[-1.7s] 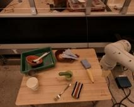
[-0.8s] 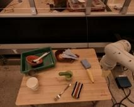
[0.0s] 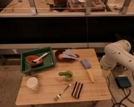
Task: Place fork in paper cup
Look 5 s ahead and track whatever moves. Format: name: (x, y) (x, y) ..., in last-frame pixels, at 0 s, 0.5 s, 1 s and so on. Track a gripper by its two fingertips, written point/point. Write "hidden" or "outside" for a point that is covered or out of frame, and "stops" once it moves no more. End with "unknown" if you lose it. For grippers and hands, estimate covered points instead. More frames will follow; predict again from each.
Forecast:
robot's right gripper: (103, 76)/(100, 64) (102, 77)/(98, 65) (91, 82)/(85, 70) (79, 92)/(70, 80) (72, 97)/(62, 88) (70, 96)/(59, 88) (68, 95)/(58, 87) (67, 96)/(57, 88) (65, 95)/(58, 88) stops

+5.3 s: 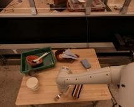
metal fork: (62, 92) (63, 93) (63, 93) (61, 93) (58, 93) (54, 91) (44, 84) (37, 76) (36, 78) (36, 79) (35, 80)
robot's right gripper: (65, 94)/(58, 89) (62, 91)/(61, 91) (62, 92)/(61, 91) (60, 91)/(59, 90) (59, 90)/(58, 90) (57, 89)/(56, 89) (43, 83)/(43, 82) (35, 76)/(34, 75) (35, 78)/(34, 77) (34, 83)/(34, 82) (35, 82)/(34, 81)

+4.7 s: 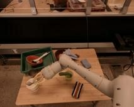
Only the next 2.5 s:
metal fork: (36, 80) (34, 80) (33, 81) (33, 82) (34, 82) (32, 90)
robot's right gripper: (34, 82)/(33, 81) (34, 82)/(34, 81) (29, 83)/(29, 82) (31, 87)/(28, 81) (34, 90)/(27, 77) (35, 90)/(27, 75)

